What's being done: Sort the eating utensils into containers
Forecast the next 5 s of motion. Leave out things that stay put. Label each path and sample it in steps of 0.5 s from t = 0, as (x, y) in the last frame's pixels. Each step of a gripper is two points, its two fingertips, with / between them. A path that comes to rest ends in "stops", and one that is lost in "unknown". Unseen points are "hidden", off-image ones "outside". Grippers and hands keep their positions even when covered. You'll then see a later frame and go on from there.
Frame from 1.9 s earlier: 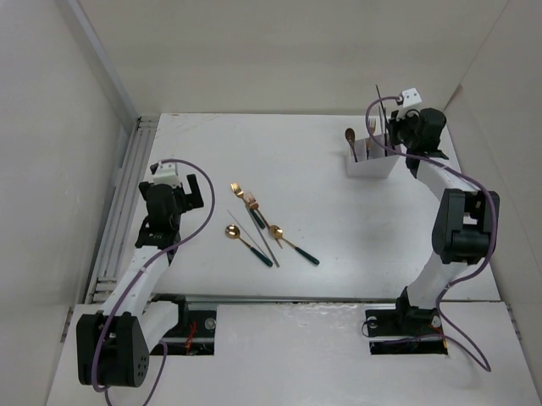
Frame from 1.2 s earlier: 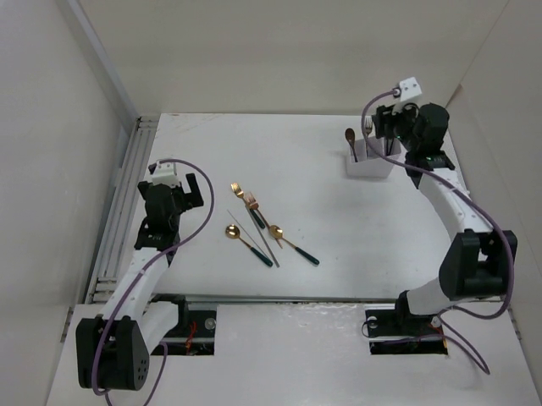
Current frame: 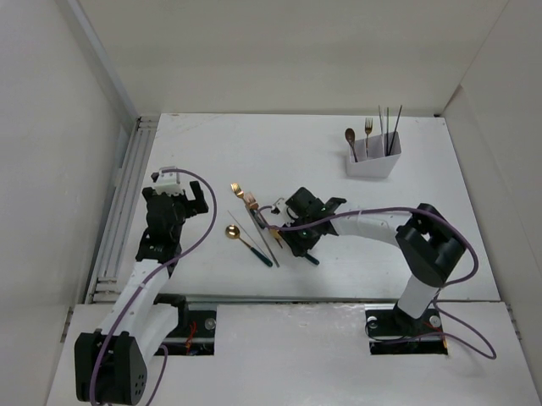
gold spoon with green handle: (294, 244) (300, 233) (332, 170) (353, 128) (353, 132) (355, 137) hidden (354, 144) stops
copper fork: (263, 219) (263, 219) (263, 219) (263, 219) (263, 219) (263, 219) (263, 219) (263, 219) (263, 219) (267, 216) (279, 206)
robot's right gripper: (294, 255)/(302, 245) (300, 248)/(300, 248) (326, 164)/(327, 163) (353, 133)/(354, 133) (354, 135)/(355, 135) (357, 144)/(360, 143) (352, 144)/(364, 141) (270, 204)/(275, 199) (265, 218)/(269, 214) (263, 214)/(267, 211) (271, 209)/(271, 209)

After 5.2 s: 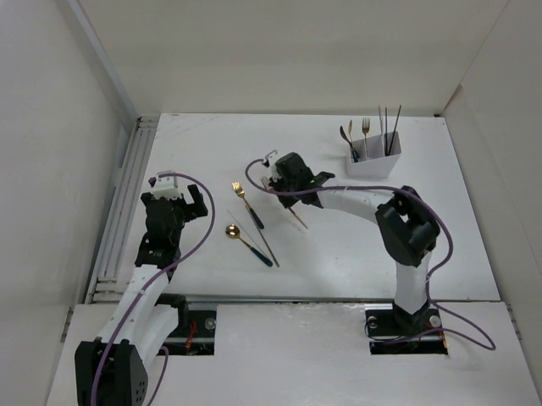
copper fork: (284, 202) (325, 136) (372, 112) (371, 123) (368, 136) (366, 140) stops
robot's right gripper: (281, 198)/(281, 198) (334, 126)/(334, 126) (370, 111)/(370, 111) (372, 120)/(372, 120) (366, 135)/(375, 132) (322, 129)/(337, 121) (247, 197)/(250, 193) (251, 216)/(255, 212) (248, 213)/(251, 208) (246, 215)/(249, 211) (260, 209)/(262, 208)

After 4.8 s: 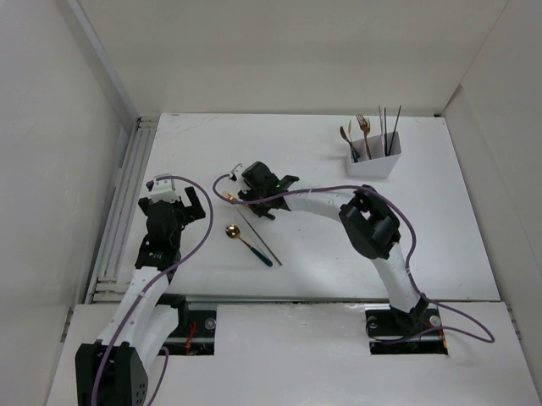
gold fork with green handle: (249, 206) (262, 205) (263, 202) (285, 181) (336, 138) (367, 119) (368, 131) (371, 136) (374, 141) stops
robot's right gripper: (255, 211)/(258, 208) (266, 209)/(271, 204) (269, 206)/(270, 205) (287, 190)/(287, 190) (352, 118)/(353, 118) (370, 131)/(370, 131) (373, 135)/(374, 135) (367, 142)/(377, 138) (305, 145)/(318, 135) (251, 237)/(256, 229) (254, 234)/(258, 229)

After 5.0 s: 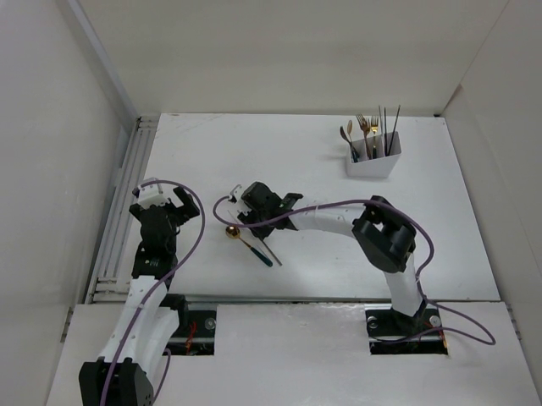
silver chopstick: (260, 238) (261, 236) (266, 233) (289, 215) (283, 218) (282, 219) (281, 219) (279, 219) (303, 159) (360, 113) (382, 109)
robot's right gripper: (255, 235)/(258, 230) (258, 232)/(260, 230) (264, 230)/(264, 230) (290, 192)/(290, 192) (297, 155)/(309, 148) (271, 225)/(286, 213) (283, 222)/(283, 222) (283, 219)/(283, 219) (307, 162)/(307, 162) (386, 96)/(386, 96) (387, 124)/(387, 124)

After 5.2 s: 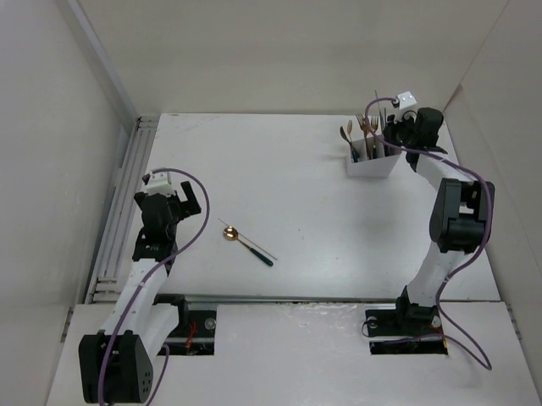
silver chopstick: (380, 121) (383, 134) (383, 134) (383, 134) (383, 134) (383, 134) (383, 134) hidden hidden hidden (383, 134)
gold spoon with green handle: (248, 246) (248, 246) (248, 246) (248, 246) (248, 247) (250, 236) (286, 164) (348, 125) (355, 129) (352, 136) (351, 142)
robot's left gripper: (162, 200)/(192, 193) (159, 200)/(190, 192) (157, 201)/(187, 191) (159, 206)/(188, 195) (160, 206)/(188, 195) (160, 209)/(189, 197) (152, 189)/(180, 176) (153, 193)/(181, 180) (154, 189)/(182, 177) stops
robot's right gripper: (383, 131)/(386, 130) (372, 114)/(389, 107) (256, 235)/(260, 227) (253, 254)/(257, 246) (250, 254)/(254, 248) (250, 253)/(251, 252) (280, 172)/(280, 172) (353, 128)/(354, 128) (356, 128)/(357, 128) (354, 140)/(355, 140) (348, 146)/(357, 142)

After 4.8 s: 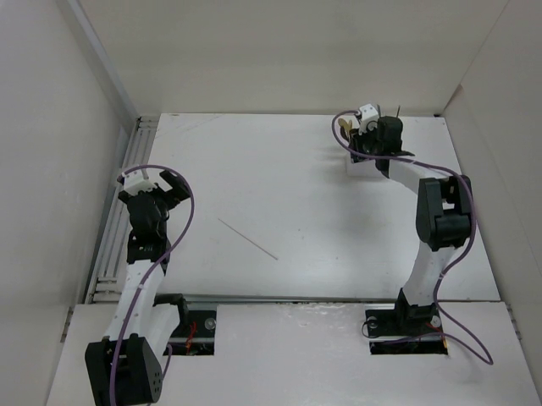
white chopstick: (248, 239) (248, 239) (248, 239) (248, 239) (246, 241) (253, 239) (281, 190) (323, 144) (371, 109) (383, 116) (384, 132)
robot's left gripper: (151, 189)/(179, 176) (151, 188)/(179, 175) (150, 190)/(177, 177) (152, 202)/(176, 185) (159, 212)/(179, 192) (158, 213)/(178, 193) (157, 213)/(178, 194) (201, 194)/(221, 192) (219, 182)/(237, 187) (227, 184)/(245, 190) (226, 179)/(245, 186)
robot's right gripper: (349, 147)/(356, 143) (335, 136)/(349, 129) (249, 227)/(257, 215) (251, 242)/(258, 232) (248, 245)/(250, 241) (250, 241)/(250, 241) (270, 203)/(270, 203) (369, 117)/(369, 117) (382, 110)/(382, 110) (387, 123)/(387, 123) (385, 126)/(400, 123)

